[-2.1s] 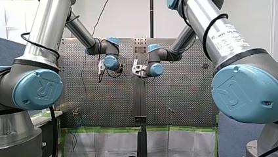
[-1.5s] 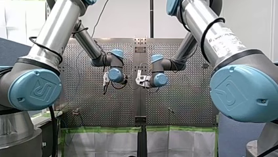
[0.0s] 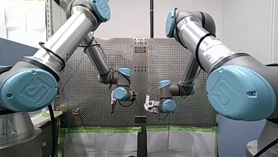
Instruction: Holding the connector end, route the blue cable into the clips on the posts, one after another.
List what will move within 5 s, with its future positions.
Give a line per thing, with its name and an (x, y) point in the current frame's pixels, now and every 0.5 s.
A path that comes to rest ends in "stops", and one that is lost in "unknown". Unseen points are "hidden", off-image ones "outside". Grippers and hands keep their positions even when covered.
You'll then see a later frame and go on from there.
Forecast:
blue cable: (102, 81) (104, 81) (106, 82) (107, 82) (109, 82) (111, 82) (112, 83) (114, 83) (115, 83) stops
robot's left gripper: (134, 96) (137, 106) (139, 115) (143, 120) (146, 124) (154, 120) (159, 117) (161, 122) (165, 117) (164, 115) (166, 124)
robot's right gripper: (154, 109) (156, 112) (160, 115) (166, 119) (173, 119) (180, 119) (184, 118) (187, 116) (190, 116) stops

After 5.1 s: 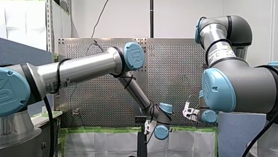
robot's left gripper: (167, 126) (170, 124) (170, 116) (169, 116) (170, 116) (171, 116) (170, 116) (167, 114) (167, 113) (166, 111) (167, 113)
robot's right gripper: (192, 116) (192, 116) (191, 115) (195, 114) (195, 113) (197, 112) (195, 110) (193, 109) stops

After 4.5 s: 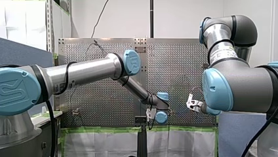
robot's left gripper: (166, 111) (167, 113) (166, 111) (164, 110) (162, 109) (162, 108) (173, 113) (170, 113) (170, 113) (168, 112) (167, 113)
robot's right gripper: (193, 107) (192, 107) (192, 107) (195, 106) (196, 104) (197, 103) (194, 104) (195, 109) (195, 111) (195, 109) (194, 107)

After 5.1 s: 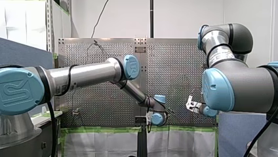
robot's left gripper: (167, 115) (163, 116) (169, 113) (166, 112) (167, 109) (164, 109) (163, 110) (165, 111) (166, 114) (166, 110) (166, 117)
robot's right gripper: (194, 107) (194, 106) (194, 104) (193, 104) (194, 103) (195, 101) stops

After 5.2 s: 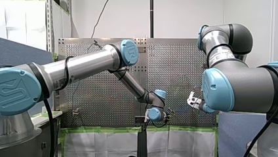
robot's left gripper: (168, 118) (171, 114) (171, 114) (171, 113) (171, 113) (169, 104) (169, 94) (166, 88) (162, 83) (157, 78) (153, 74)

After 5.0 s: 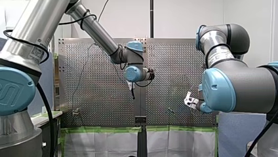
robot's left gripper: (153, 74) (147, 70) (141, 75) (135, 84) (127, 90) (124, 87) (120, 88) stops
robot's right gripper: (192, 103) (192, 103) (192, 103) (192, 103) (192, 102) (194, 97) (192, 91) stops

